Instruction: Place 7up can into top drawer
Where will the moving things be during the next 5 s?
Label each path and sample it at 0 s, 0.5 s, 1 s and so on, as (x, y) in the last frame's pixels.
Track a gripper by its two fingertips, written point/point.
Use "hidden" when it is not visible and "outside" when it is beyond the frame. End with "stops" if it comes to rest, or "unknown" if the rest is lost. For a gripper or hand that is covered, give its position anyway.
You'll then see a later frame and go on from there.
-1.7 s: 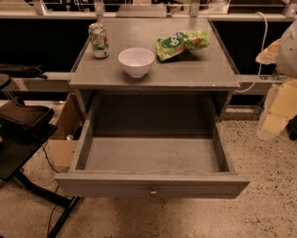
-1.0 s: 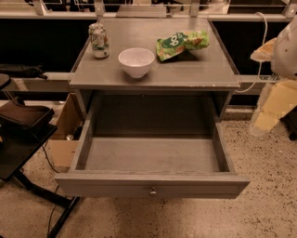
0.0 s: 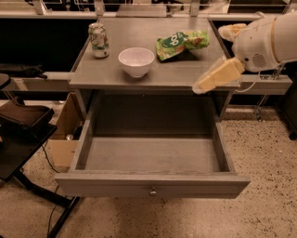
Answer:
robot gripper: (196, 90)/(220, 31) (161, 72)/(195, 26) (151, 64)/(188, 21) (147, 59)/(184, 19) (130, 52)/(166, 19) (116, 44)/(149, 20) (102, 40)/(131, 21) (91, 42)/(117, 22) (81, 44)/(103, 22) (82, 40)/(96, 25) (82, 36)/(90, 27)

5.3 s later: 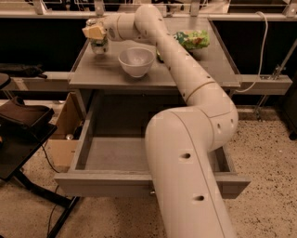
7up can: (97, 36) (106, 19) hidden (130, 19) (136, 71) (143, 106) (144, 117) (139, 111) (133, 106) (152, 127) (155, 133)
robot gripper: (84, 31)/(91, 22) (92, 14)/(101, 5) outside outside (124, 66)/(142, 51) (132, 101)/(150, 88) (134, 112)/(152, 100) (128, 109)/(143, 94) (122, 106)/(133, 89) (143, 130)/(149, 111) (146, 136)/(151, 117)

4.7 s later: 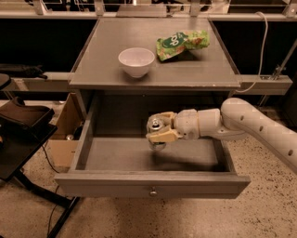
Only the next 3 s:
7up can: (156, 133) (155, 133) (164, 137) (180, 143) (195, 149) (192, 146) (193, 147)
robot gripper: (148, 136)/(152, 117) (145, 136)/(150, 117) (146, 140)/(151, 115) (149, 146)/(153, 111) (151, 152)/(155, 108) (165, 145)/(164, 95) (199, 132)/(188, 70)

